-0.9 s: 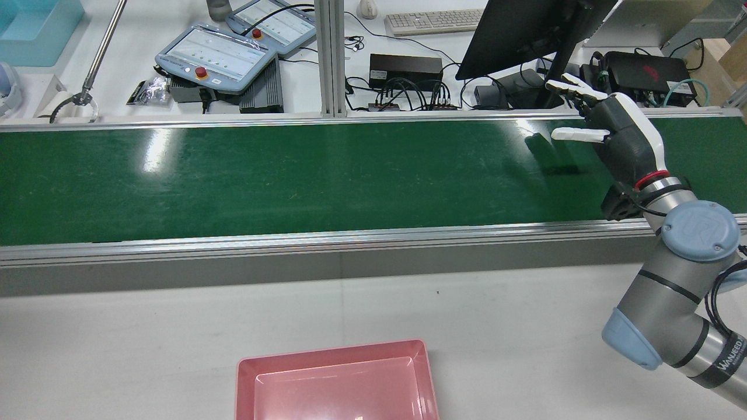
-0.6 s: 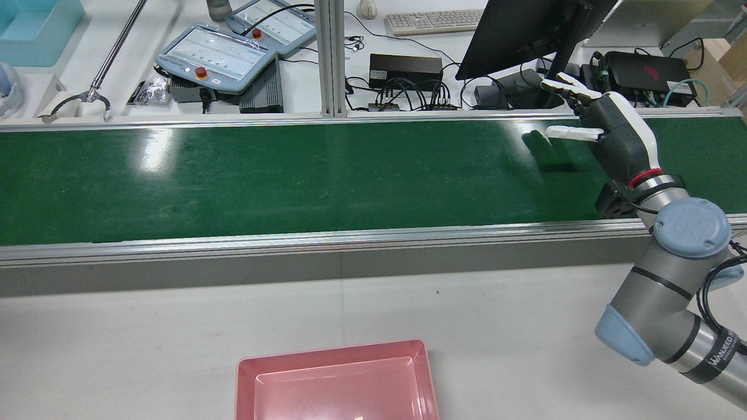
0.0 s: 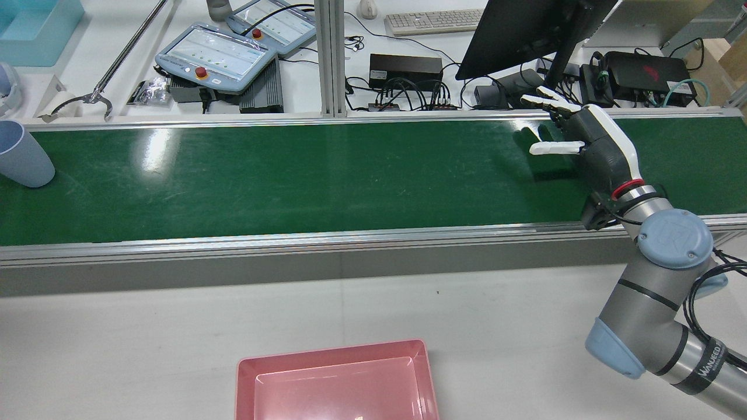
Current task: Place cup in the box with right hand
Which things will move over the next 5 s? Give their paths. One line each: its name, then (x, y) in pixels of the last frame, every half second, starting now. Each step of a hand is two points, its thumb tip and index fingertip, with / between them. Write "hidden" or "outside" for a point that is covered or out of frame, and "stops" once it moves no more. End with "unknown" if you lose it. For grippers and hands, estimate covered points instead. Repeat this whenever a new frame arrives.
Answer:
light blue plastic cup: (20, 154) (59, 152) (106, 150) (182, 148) (228, 147) (302, 145) (361, 143) (417, 142) (472, 140) (504, 139) (535, 139)
right robot hand: (530, 149)/(522, 97) (533, 152)/(522, 98) (531, 146)/(523, 96) (531, 138)/(526, 92) (527, 135)/(525, 93) (527, 140)/(519, 94) (521, 145)/(514, 99) (515, 149)/(508, 105) (509, 153)/(503, 110) (511, 154)/(506, 115) (512, 155)/(509, 120)

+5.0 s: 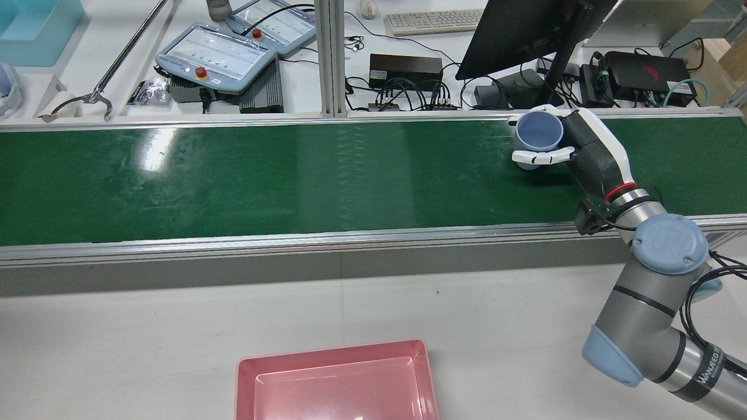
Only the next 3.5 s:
light blue plastic cup: (537, 139) (541, 123) (490, 173) (392, 342) (356, 364) (328, 418) hidden hidden
right robot hand: (512, 155)/(509, 120) (513, 152)/(507, 98) (464, 211)/(447, 150) (378, 383)/(351, 331) (351, 418)/(320, 337) (361, 406)/(322, 307) (490, 296)/(419, 206) (626, 150)/(591, 100)

